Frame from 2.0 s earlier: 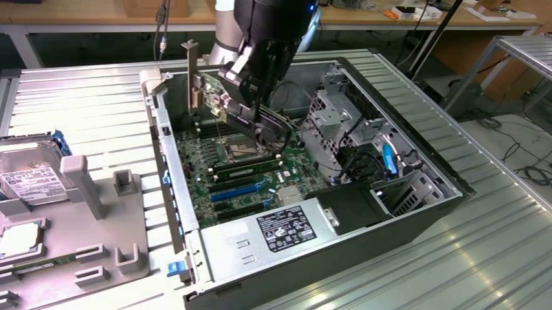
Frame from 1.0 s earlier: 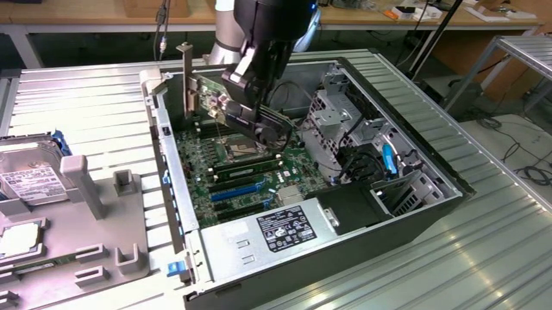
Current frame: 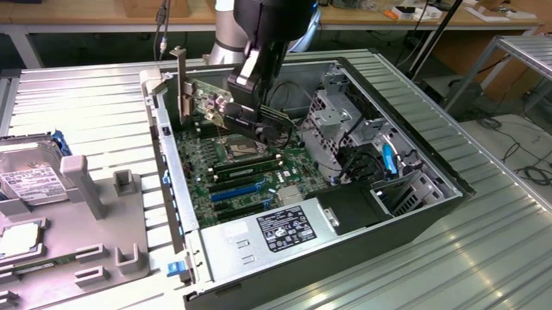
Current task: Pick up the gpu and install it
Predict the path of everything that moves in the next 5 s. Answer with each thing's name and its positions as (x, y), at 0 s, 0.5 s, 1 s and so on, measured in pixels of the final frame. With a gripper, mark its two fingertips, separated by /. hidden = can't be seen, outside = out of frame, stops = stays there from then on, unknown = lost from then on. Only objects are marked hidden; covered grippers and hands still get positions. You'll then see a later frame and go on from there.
graphics card with black cooler: (234, 111) (233, 112) (232, 113) (231, 114) (231, 115) (231, 115) (230, 116) (231, 117) (234, 118) (237, 119) (241, 120)
gripper: (256, 109)/(251, 117) (255, 109)/(251, 117) (254, 109)/(251, 117) (254, 109)/(251, 117) (253, 109)/(251, 118) (252, 109)/(251, 118) (252, 109)/(251, 118) (251, 109)/(251, 118) (254, 109)/(255, 118) (257, 109)/(258, 118) (260, 108)/(263, 117)

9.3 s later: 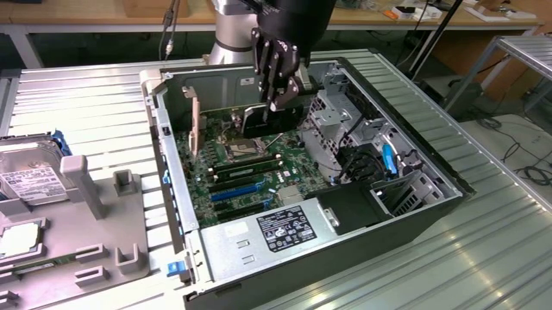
graphics card with black cooler: (247, 123) (246, 126) (245, 129) (245, 132) (244, 136) (243, 139) (243, 143) (242, 146) (240, 148) (239, 150) (237, 153)
gripper: (264, 107)/(269, 115) (264, 112)/(268, 120) (263, 115)/(268, 123) (261, 119)/(266, 127) (261, 121)/(265, 129) (261, 125)/(265, 133) (261, 129)/(265, 137) (260, 132)/(264, 140) (259, 134)/(263, 142) (258, 135)/(261, 143) (255, 139)/(258, 147)

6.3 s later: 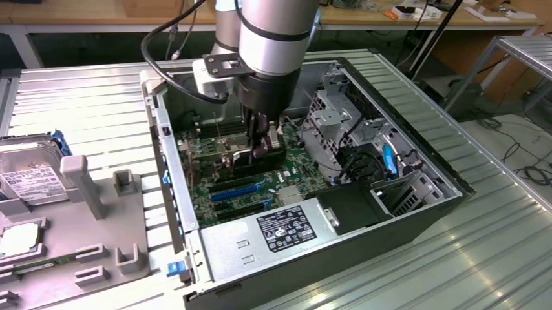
graphics card with black cooler: (235, 162) (234, 164) (233, 166) (232, 168) (232, 169) stops
gripper: (252, 149)/(256, 157) (251, 152)/(254, 160) (250, 155)/(253, 163) (250, 156)/(253, 164) (250, 158)/(253, 165) (250, 159)/(253, 167) stops

